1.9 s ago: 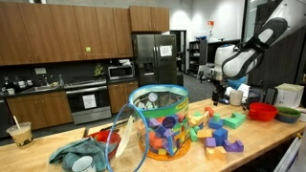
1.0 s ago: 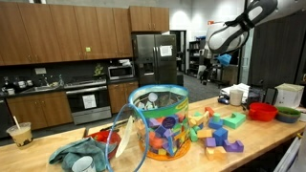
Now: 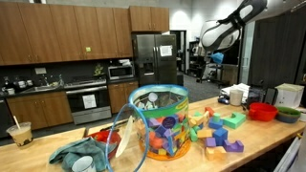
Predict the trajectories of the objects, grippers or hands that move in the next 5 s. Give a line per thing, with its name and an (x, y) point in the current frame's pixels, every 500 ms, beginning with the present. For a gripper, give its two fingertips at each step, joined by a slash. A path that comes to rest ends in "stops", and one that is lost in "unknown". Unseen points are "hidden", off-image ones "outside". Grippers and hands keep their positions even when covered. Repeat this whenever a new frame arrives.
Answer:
gripper: (201, 78)/(198, 82) (195, 67)/(192, 72) (194, 73)/(191, 76) (194, 76)/(191, 78) (189, 79)/(187, 81) (187, 81)/(186, 83) (184, 79)/(183, 81) (174, 80)/(173, 82) (166, 82)/(166, 83) (164, 82)/(165, 83) (161, 82)/(160, 83)

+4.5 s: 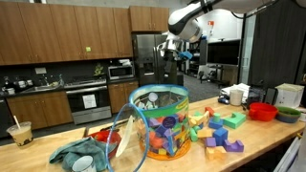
gripper: (164, 82)/(165, 83) (161, 81)/(161, 83) (159, 86)/(157, 88) (163, 88)/(163, 91) (165, 89)/(165, 92) (163, 93)/(166, 96) (152, 100)/(157, 103) (151, 101)/(155, 104) (159, 97)/(164, 101) stops

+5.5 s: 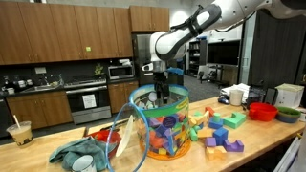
gripper: (159, 99)/(165, 104) (155, 104)/(164, 108) (149, 107)/(159, 111) (141, 109)/(150, 114) (142, 115)/(152, 121) (143, 114)/(153, 121) (147, 109)/(157, 115) (149, 106)/(159, 111) (148, 104)/(157, 109) stops

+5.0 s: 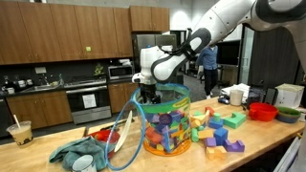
gripper: (146, 103)/(155, 110) (149, 107)/(159, 114) (148, 108)/(157, 115) (143, 104)/(152, 112) (142, 105)/(151, 113) (144, 110)/(154, 118) (148, 109)/(158, 116) (151, 108)/(158, 113) (152, 109)/(157, 112) (151, 108)/(156, 111) (152, 100)/(156, 102)

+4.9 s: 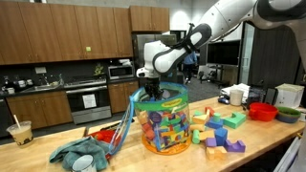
blue triangular block: (155, 107) (158, 98) (161, 89) (164, 79) (168, 70) (172, 62) (178, 55) (193, 70) (202, 94) (204, 110) (207, 118)
clear toy block tub with lid: (163, 118) (163, 118) (162, 118) (162, 118) (163, 115) (163, 111) stops
gripper: (152, 101)/(156, 103) (155, 92)/(159, 93) (158, 83)/(163, 83) (161, 73)/(166, 73) (165, 64)/(169, 65) (169, 55)/(173, 56) (175, 48)/(179, 50) (189, 67)/(193, 68) (197, 89)/(202, 90) (197, 102)/(201, 102) (201, 110)/(205, 111)

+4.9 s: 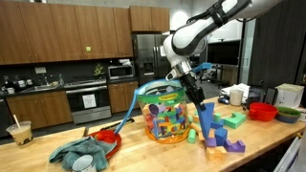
blue triangular block: (206, 118) (213, 113) (214, 110) (202, 119) (198, 125) stops
gripper: (200, 110)/(204, 110) (206, 106)/(211, 107) (208, 104)/(212, 106) (203, 99)/(212, 103) (198, 94)/(207, 100) (191, 87)/(199, 92) stops

